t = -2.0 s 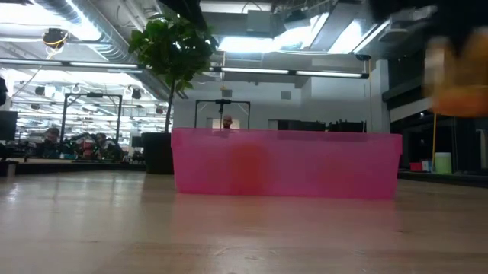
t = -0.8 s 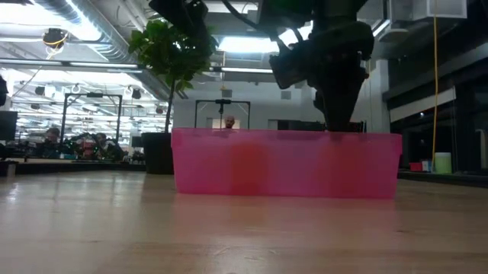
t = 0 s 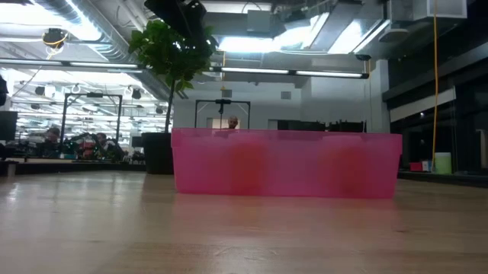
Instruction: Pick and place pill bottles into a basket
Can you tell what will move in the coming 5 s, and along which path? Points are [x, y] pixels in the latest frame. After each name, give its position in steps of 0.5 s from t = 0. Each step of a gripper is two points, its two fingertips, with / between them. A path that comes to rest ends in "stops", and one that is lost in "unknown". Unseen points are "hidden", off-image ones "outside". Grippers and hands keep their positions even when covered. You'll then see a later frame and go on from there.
robot's left gripper: [204, 48]/[189, 40] [208, 47]/[197, 38] [212, 45]/[208, 42] [213, 45]/[207, 40] [212, 45]/[206, 40] [212, 45]/[205, 40] [212, 45]/[206, 40] [213, 45]/[206, 39] [213, 43]/[206, 37] [213, 41]/[205, 35] [212, 45]/[205, 38]
robot's right gripper: outside/[379, 0] outside outside outside outside outside outside outside [387, 48]/[389, 55] [443, 55]/[441, 68] outside

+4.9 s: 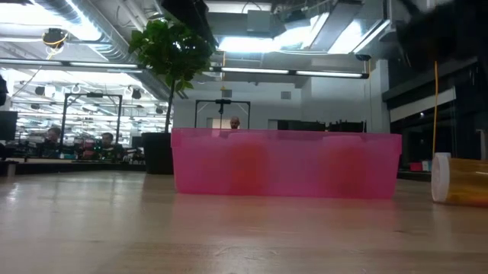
orange pill bottle: [474, 181] [466, 182] [456, 183] [442, 183] [435, 183] [442, 182] [446, 182] [454, 181] [426, 134] [373, 56] [326, 1]
robot's left gripper: [213, 44]/[205, 38] [212, 46]/[204, 39] [211, 46]/[202, 39] [209, 48]/[200, 39] [208, 47]/[198, 37] [208, 47]/[198, 37] [208, 49]/[198, 39] [208, 49]/[198, 39] [206, 50]/[199, 45] [204, 50]/[201, 50] [224, 26]/[225, 22]
robot's right gripper: outside outside outside [477, 169]/outside [455, 166]/[478, 193] [429, 172]/[467, 196] [453, 192]/[483, 206] [475, 200]/outside outside [390, 77]/[396, 85] [314, 4]/[324, 10]

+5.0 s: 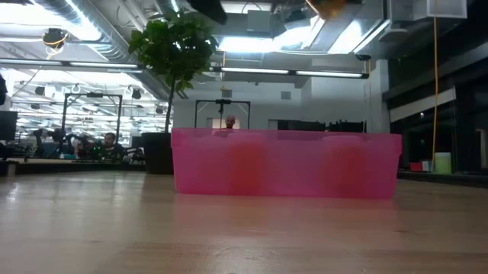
robot's left gripper: [224, 26]/[225, 22] outside outside outside outside outside outside outside outside outside outside
robot's right gripper: [314, 4]/[324, 10] outside outside outside outside outside outside outside outside outside outside

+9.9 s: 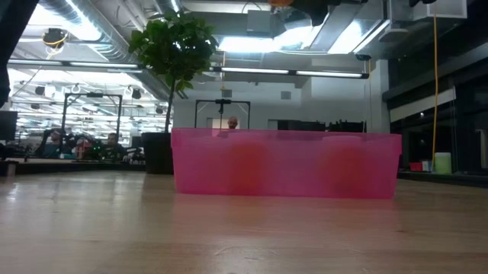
orange pill bottle: [281, 0] [280, 0] [279, 0] [278, 0] [278, 0] [277, 0] [285, 0] [300, 49] [312, 84] [300, 66] [285, 81]
robot's left gripper: outside outside outside outside outside outside outside [307, 46]/[295, 30] [311, 88]/[302, 75] [318, 30]/[312, 18] [285, 69]/[277, 60]
robot's right gripper: outside outside outside outside outside/[268, 4] [284, 32]/[285, 54] [352, 22]/[352, 41] [402, 9]/[396, 33] [407, 6]/[398, 31] [409, 9]/[400, 34] [399, 8]/[393, 33]

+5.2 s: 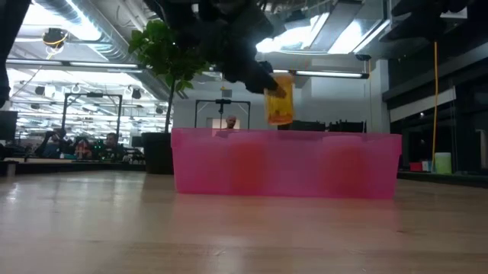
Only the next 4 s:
orange pill bottle: [279, 98] [292, 119] [298, 142] [311, 163] stops
robot's left gripper: [283, 94]/[274, 85] [295, 115]/[287, 108] [301, 135]/[295, 128] [301, 140]/[294, 128] [280, 44]/[273, 24] outside outside outside outside
robot's right gripper: [396, 9]/[390, 34] [395, 11]/[389, 34] [398, 10]/[390, 33] [402, 9]/[391, 33] [403, 12]/[392, 35] outside outside/[394, 7] [406, 4]/[398, 24] [402, 28]/[397, 47]

